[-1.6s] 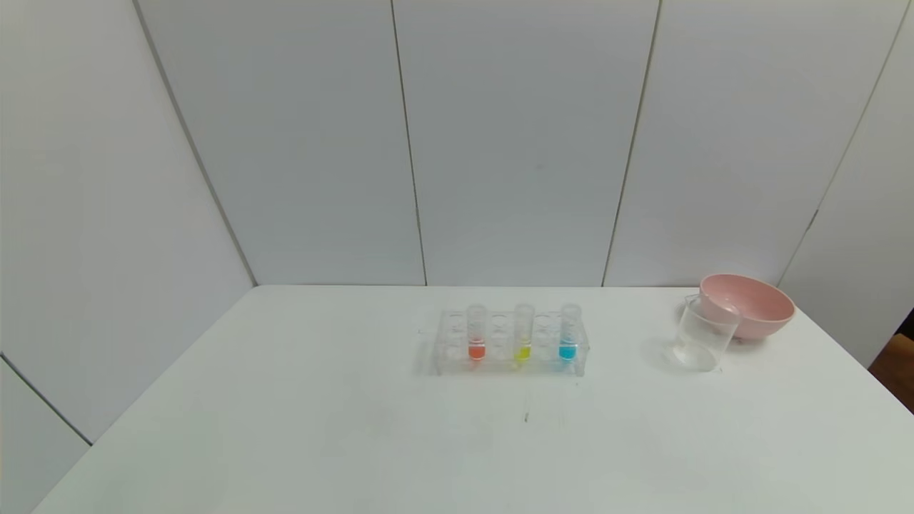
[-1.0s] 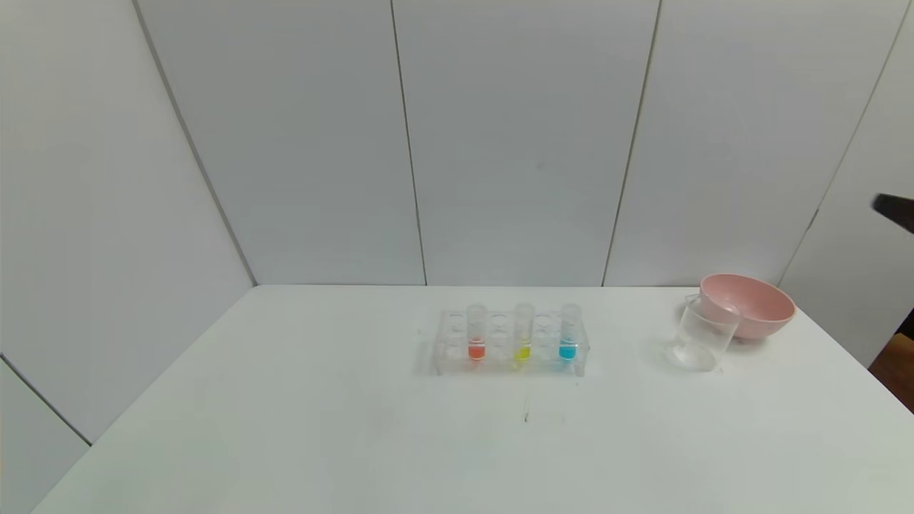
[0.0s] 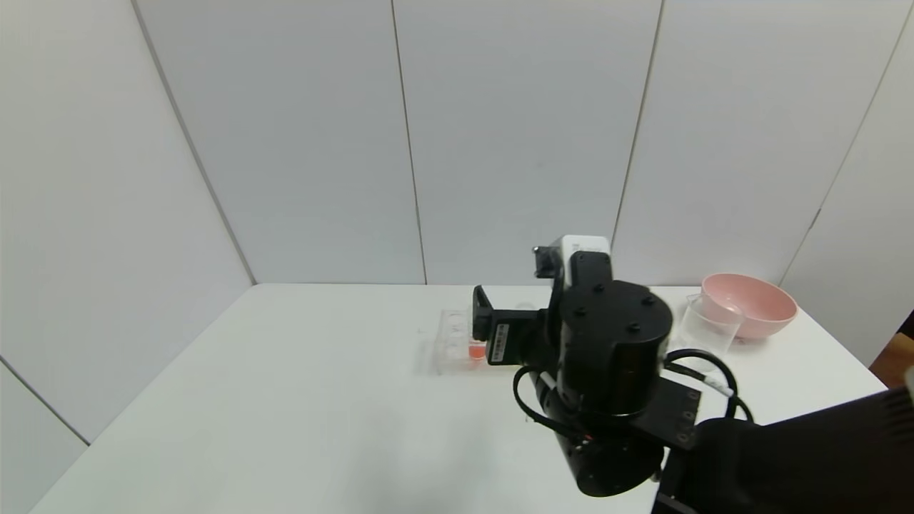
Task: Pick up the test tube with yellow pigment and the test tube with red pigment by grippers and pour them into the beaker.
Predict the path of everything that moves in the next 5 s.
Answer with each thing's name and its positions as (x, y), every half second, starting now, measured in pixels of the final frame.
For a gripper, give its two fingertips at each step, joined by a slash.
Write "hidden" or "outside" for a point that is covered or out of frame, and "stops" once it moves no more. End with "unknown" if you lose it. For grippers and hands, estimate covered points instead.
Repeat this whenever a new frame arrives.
test tube with red pigment: (477, 337) hidden hidden hidden hidden hidden hidden hidden (694, 227) (751, 229) (827, 231)
robot's right gripper: (488, 285)/(568, 289) (450, 323)/(518, 324) (448, 329)/(508, 329) (452, 319)/(507, 321) (470, 320)/(493, 320) (474, 311)/(492, 312) (475, 282)/(494, 282) (496, 230)/(517, 231) (606, 197)/(627, 197) (743, 212)/(764, 213) (800, 219)/(819, 214)

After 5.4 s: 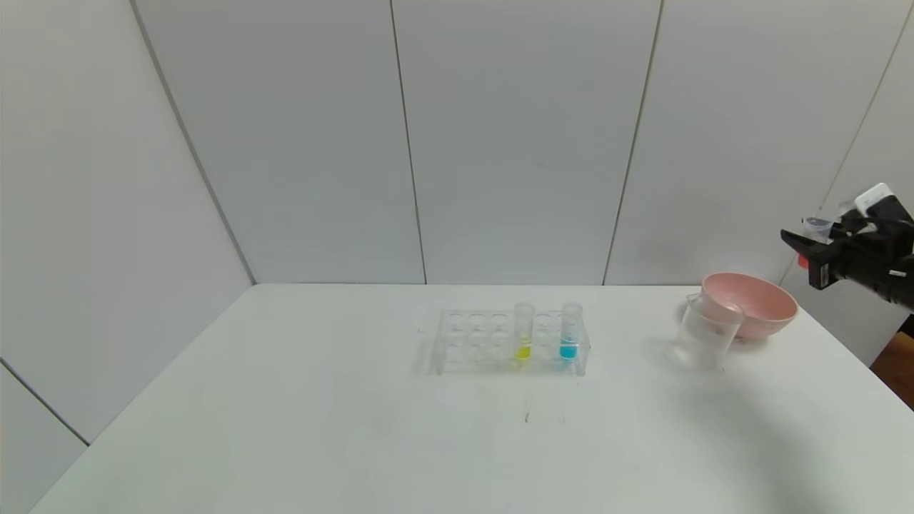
test tube with red pigment: (813, 238) (791, 245) (783, 250) (775, 255) (770, 257) (768, 256) (767, 255) (767, 251) (765, 246) hidden hidden
robot's right gripper: (785, 232)/(803, 223) (765, 250)/(779, 236) (755, 253)/(766, 237) (754, 254)/(762, 237) (756, 258)/(763, 241) (754, 254)/(760, 237) (753, 251)/(759, 235) (756, 246)/(762, 230) (751, 243)/(756, 227) (752, 237)/(757, 221) (752, 235)/(758, 218)

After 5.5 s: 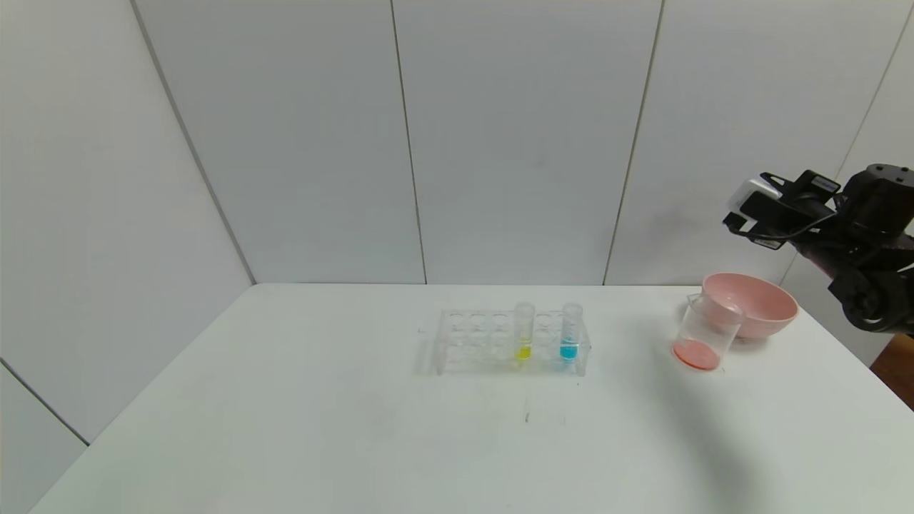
test tube with red pigment: hidden hidden (771, 213) (758, 247) (744, 281) (737, 295) stops
robot's right gripper: (748, 196)/(763, 179) (753, 187)/(773, 177) (749, 208)/(768, 208) (761, 240)/(779, 242) (746, 264)/(774, 267) (740, 253)/(786, 257) (760, 196)/(817, 203) (707, 166)/(766, 186) (606, 265)/(679, 266) (528, 354)/(602, 338) (493, 363)/(559, 350)

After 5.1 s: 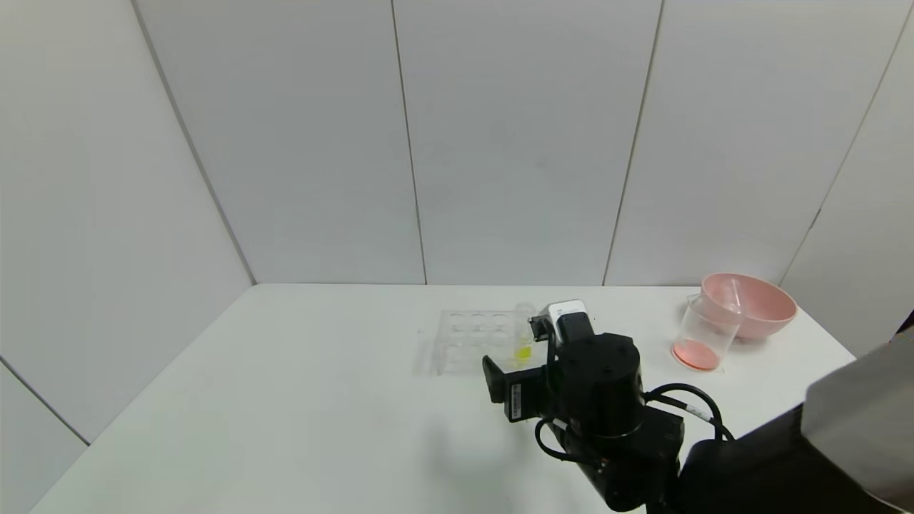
test tube with yellow pigment: (524, 336) (524, 336) (524, 336) hidden hidden hidden hidden (620, 233) (717, 222) (781, 218) (776, 228)
robot's right gripper: (491, 359)/(556, 347) (489, 335)/(548, 329) (489, 333)/(542, 328) (509, 331)/(525, 330) (507, 329)/(523, 327) (511, 305)/(527, 304) (524, 263)/(541, 263) (616, 202)/(634, 204) (718, 209)/(736, 210) (782, 217)/(799, 211) (771, 238)/(785, 227)

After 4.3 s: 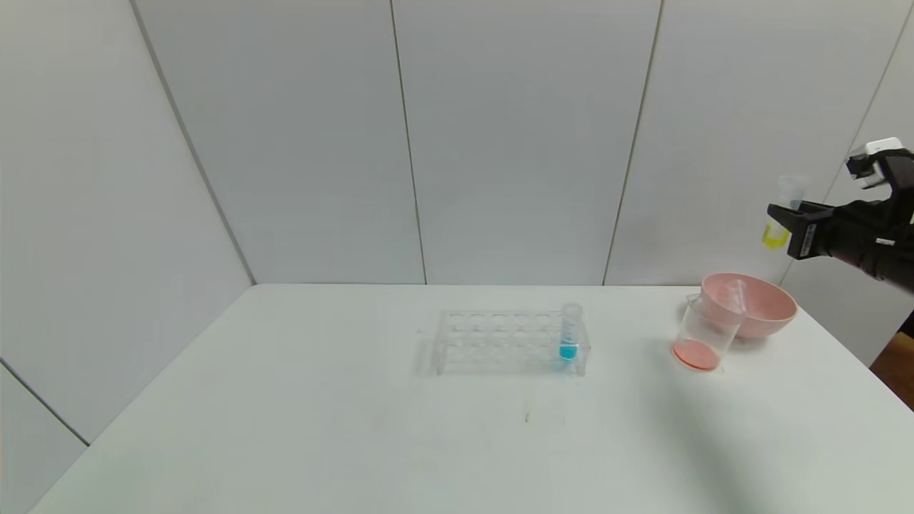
test tube with yellow pigment: (783, 214) (778, 225) (773, 236) (767, 254) (763, 257) stops
robot's right gripper: (771, 212)/(789, 208) (778, 236)/(793, 226) (764, 245)/(777, 232) (756, 264)/(767, 249) (750, 267)/(761, 252) (746, 264)/(757, 249) (746, 264)/(756, 249) (751, 265)/(759, 249) stops

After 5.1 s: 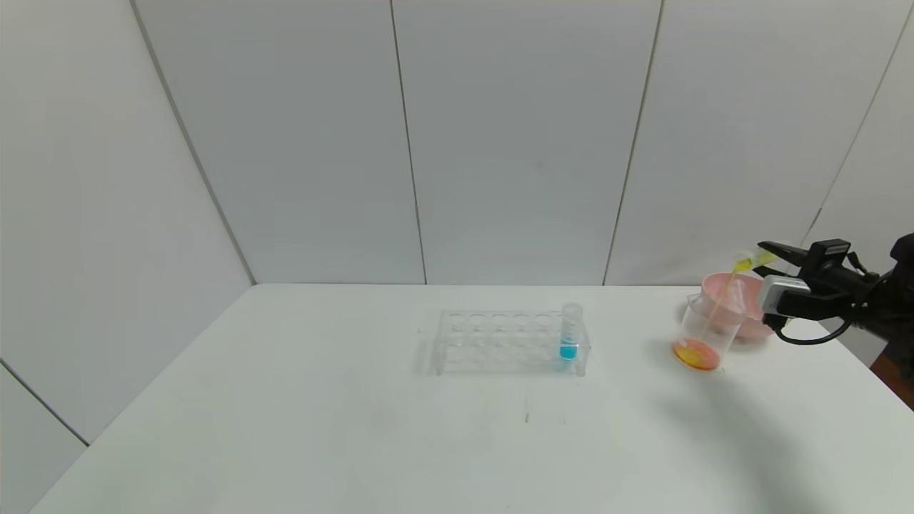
test tube with yellow pigment: (761, 257) (764, 253) (768, 254) (770, 256) (774, 253) (778, 246) (782, 239) (767, 268) (749, 302) stops
robot's right gripper: (755, 264)/(761, 248) (760, 259)/(765, 243) (762, 262)/(766, 247) (764, 266)/(768, 251) (762, 228)/(773, 213) (770, 209)/(788, 202) (771, 232)/(788, 231) (755, 254)/(771, 253) (738, 262)/(779, 260) (761, 224)/(817, 222) (908, 129)/outside

